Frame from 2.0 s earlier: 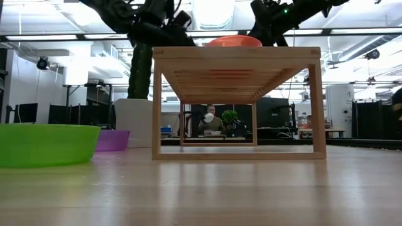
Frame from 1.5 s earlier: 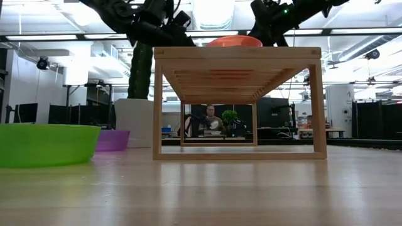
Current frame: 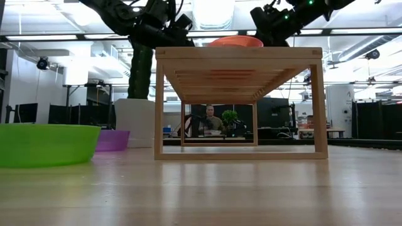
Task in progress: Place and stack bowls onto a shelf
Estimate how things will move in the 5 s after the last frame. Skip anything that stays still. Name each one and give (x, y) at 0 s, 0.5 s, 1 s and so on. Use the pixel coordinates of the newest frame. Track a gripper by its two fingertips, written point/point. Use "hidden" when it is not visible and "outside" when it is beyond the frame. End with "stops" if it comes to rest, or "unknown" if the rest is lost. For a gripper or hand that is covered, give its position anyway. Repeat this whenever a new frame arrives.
purple plastic bowl: (104, 141) (104, 141) (104, 141) (104, 141) (104, 141) (104, 141) (104, 141) (104, 141) (104, 141) (112, 126) (132, 90)
robot's left gripper: (211, 60)/(211, 60) (212, 44)/(212, 44) (214, 57)/(214, 57) (212, 60)/(212, 60) (214, 58)/(214, 58) (213, 61)/(213, 61) (189, 48)/(189, 48) (141, 66)/(141, 66) (100, 117)/(99, 116) (106, 137)/(103, 137) (106, 133)/(106, 133)
robot's right gripper: (246, 50)/(249, 53) (246, 51)/(249, 54) (245, 50)/(248, 53) (245, 47)/(248, 50) (250, 35)/(252, 38) (250, 39)/(252, 42) (247, 33)/(249, 37) (246, 15)/(246, 20) (247, 12)/(247, 16) (248, 17)/(248, 21) (252, 17)/(251, 21)

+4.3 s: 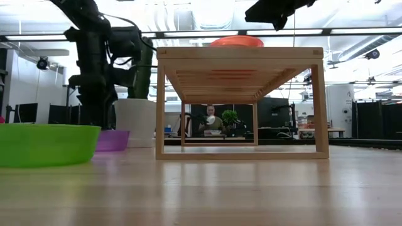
purple plastic bowl: (104, 141) (124, 104) (143, 68) (164, 38) (192, 35) (219, 31) (231, 31) (232, 32) (232, 33) (233, 40) (233, 41)
robot's left gripper: (104, 129)/(101, 128) (106, 145)/(106, 146) (109, 95)/(109, 95) (162, 12)/(162, 12) (211, 6)/(211, 6) (222, 19)/(222, 19) (223, 20)/(221, 17) (208, 4)/(205, 0) outside (179, 5)/outside (158, 30)/(155, 24)
robot's right gripper: (248, 13)/(247, 17) (250, 18)/(249, 22) (254, 15)/(252, 19) (265, 27)/(263, 31) (288, 17)/(284, 22) (294, 5)/(289, 12) (292, 4)/(287, 11) outside (239, 8)/(240, 14) (241, 20)/(242, 25) (254, 11)/(254, 13)

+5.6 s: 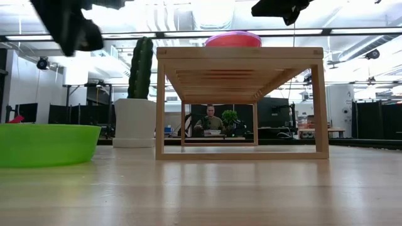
patterned ceramic bowl: hidden hidden hidden hidden hidden (77, 8) (118, 8) (169, 8) (196, 11) (182, 20) (164, 14)
robot's left gripper: (64, 53)/(55, 41) outside outside outside outside (68, 25)/(67, 25) (152, 6)/(152, 6) outside (190, 17)/(190, 17) (175, 27)/(175, 27) (153, 24)/(153, 23)
robot's right gripper: (255, 10)/(254, 12) outside/(254, 2) outside outside outside (266, 7)/(265, 10) (276, 3)/(274, 5) (280, 12)/(278, 14) (281, 19)/(279, 21) outside outside

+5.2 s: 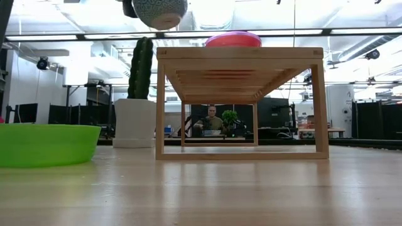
patterned ceramic bowl: (160, 8) (151, 17) (151, 14) (154, 9) (158, 9) (169, 8) (185, 4) (212, 17) (231, 32) (234, 40) (234, 41)
robot's left gripper: (153, 20)/(153, 20) (145, 33)/(145, 33) (149, 24)/(149, 24) (153, 22)/(153, 21) (158, 21)/(158, 15) (162, 19)/(159, 8) (155, 7)/outside outside outside outside outside
robot's right gripper: outside outside outside/(172, 1) outside/(173, 0) (178, 3)/(177, 3) (180, 3)/(180, 3) outside (230, 23)/(230, 23) (234, 28)/(234, 28) (236, 40)/(236, 40) (234, 39)/(234, 40)

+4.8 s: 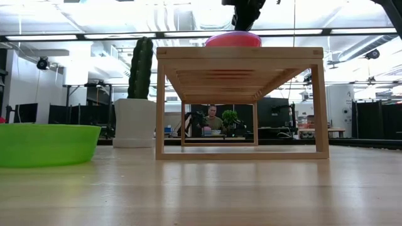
robot's left gripper: outside outside (156, 4)/outside (186, 16)/(185, 10) (204, 40)/(204, 40) (209, 53)/(209, 53) (212, 59)/(212, 59) (212, 60)/(212, 60) (214, 55)/(214, 55) (215, 63)/(215, 63) (218, 57)/(218, 57)
robot's right gripper: (235, 40)/(235, 40) (236, 33)/(235, 35) (244, 1)/(243, 5) (260, 30)/(261, 30) (267, 53)/(267, 53) (266, 54)/(266, 54) (255, 59)/(255, 59) (255, 56)/(255, 56) (256, 57)/(256, 57) (260, 56)/(260, 56) (264, 54)/(264, 54)

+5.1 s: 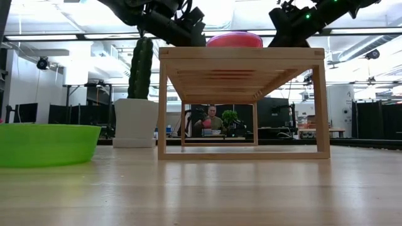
robot's left gripper: (218, 56)/(218, 56) (216, 59)/(216, 59) (214, 37)/(214, 37) (216, 31)/(216, 31) (214, 47)/(214, 47) (220, 57)/(220, 57) (214, 50)/(214, 50) (214, 42)/(214, 42) (220, 46)/(220, 46) (222, 53)/(222, 53) (222, 54)/(222, 54)
robot's right gripper: (264, 53)/(264, 53) (258, 29)/(258, 29) (244, 41)/(244, 41) (243, 42)/(243, 42) (253, 31)/(253, 31) (253, 35)/(253, 35) (257, 25)/(257, 25) (266, 42)/(266, 42) (266, 45)/(266, 45) (262, 53)/(262, 53) (254, 46)/(254, 46)

